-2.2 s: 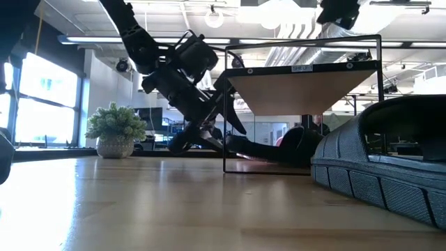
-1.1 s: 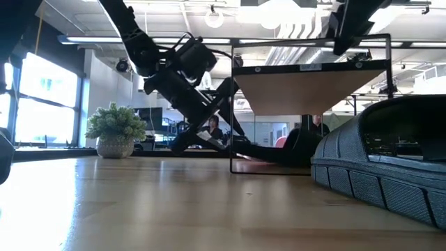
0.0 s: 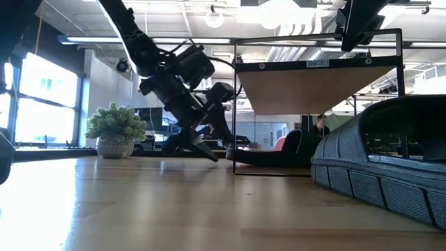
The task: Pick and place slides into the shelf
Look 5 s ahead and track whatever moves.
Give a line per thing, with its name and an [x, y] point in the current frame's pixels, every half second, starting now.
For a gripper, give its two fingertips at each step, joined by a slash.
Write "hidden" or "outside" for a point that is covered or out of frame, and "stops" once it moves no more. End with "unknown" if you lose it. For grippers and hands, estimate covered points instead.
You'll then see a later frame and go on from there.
robot's left gripper: [217, 160]/[232, 146] [216, 156]/[229, 140] [216, 153]/[228, 137] [206, 147]/[218, 132] [209, 145]/[220, 131] [208, 145]/[221, 133] [206, 139]/[218, 128] [204, 140]/[216, 129] [220, 142]/[228, 134] [219, 141]/[222, 138] [187, 161]/[187, 161]
robot's right gripper: [353, 38]/[348, 50] [352, 38]/[348, 50] [346, 33]/[344, 42] [361, 59]/[366, 60] [346, 110]/[346, 110] [349, 139]/[349, 139] [344, 148]/[344, 148] [337, 156]/[337, 156] [333, 154]/[333, 154] [341, 145]/[341, 145] [334, 111]/[334, 111]

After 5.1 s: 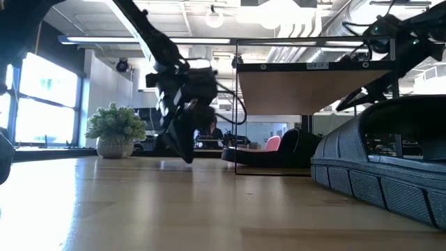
robot's left gripper: [191, 162]/[191, 162] [192, 166]/[192, 166] [198, 138]/[198, 138] [208, 135]/[208, 135] [209, 155]/[209, 155] [227, 162]/[227, 162] [228, 159]/[228, 159] [222, 164]/[222, 164] [199, 128]/[199, 128] [113, 40]/[113, 40] outside
robot's right gripper: [334, 109]/[334, 109] [340, 111]/[340, 111] [338, 109]/[338, 109] [337, 101]/[337, 101] [339, 79]/[339, 79] [327, 51]/[327, 51] [319, 56]/[319, 56] [314, 56]/[314, 56] [309, 33]/[309, 33] [314, 0]/[314, 0] outside

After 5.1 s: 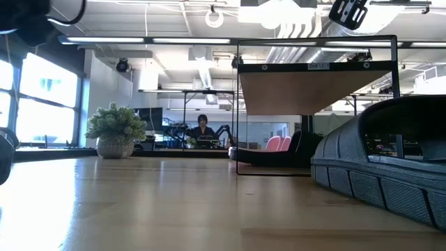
black slide sandal: [3, 157] [3, 157] [3, 156] [7, 148] [15, 140] [22, 138] stops
robot's left gripper: outside outside outside outside [1, 161]/[1, 161] [80, 150]/[80, 150] [136, 63]/[136, 63] outside outside stops

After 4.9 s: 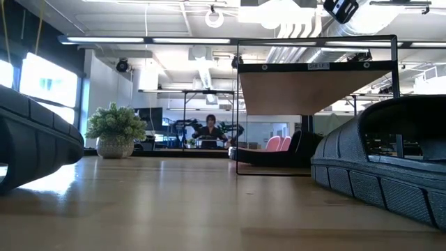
black slide sandal: [23, 137] [23, 137] [23, 137] [30, 136] [40, 135] [41, 132] [42, 130] [44, 124] stops
robot's left gripper: outside outside outside outside outside outside outside outside [31, 101]/outside [31, 97]/[15, 110] [77, 68]/[69, 70]

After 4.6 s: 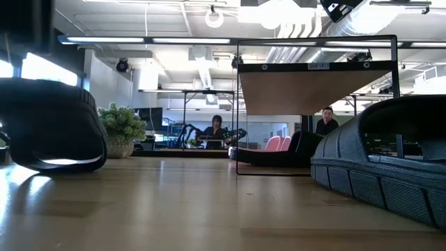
black slide sandal: [46, 123] [46, 124] [46, 124] [46, 125] [46, 133] [44, 141] [40, 146] stops
robot's left gripper: [52, 84]/[43, 91] [76, 70]/[68, 72] [99, 107]/[98, 109] [92, 115]/[89, 121] [85, 112]/[71, 133] [52, 129]/[42, 152] [13, 63]/[18, 64] outside outside [27, 76]/[37, 69] [27, 89]/[46, 83]
robot's right gripper: outside outside outside outside outside [317, 1]/[317, 1] [316, 3]/[316, 3] outside outside outside outside

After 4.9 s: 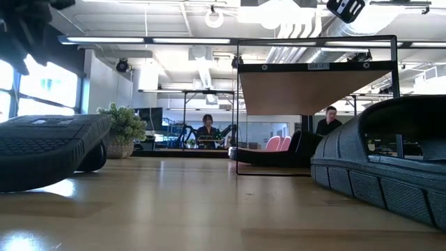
black slide sandal: [40, 150] [40, 150] [40, 150] [40, 150] [41, 148] [45, 143] [48, 141] [53, 140] [58, 140] [64, 140] [66, 141]
robot's left gripper: [30, 79]/[45, 74] [33, 84]/[51, 74] [59, 67]/[71, 56] [71, 106]/[85, 98] [60, 123]/[75, 116] [78, 135]/[91, 126] [81, 134]/[92, 124] [89, 123]/[99, 112] [94, 129]/[104, 117] [107, 124]/[108, 122] [132, 90]/[132, 90]

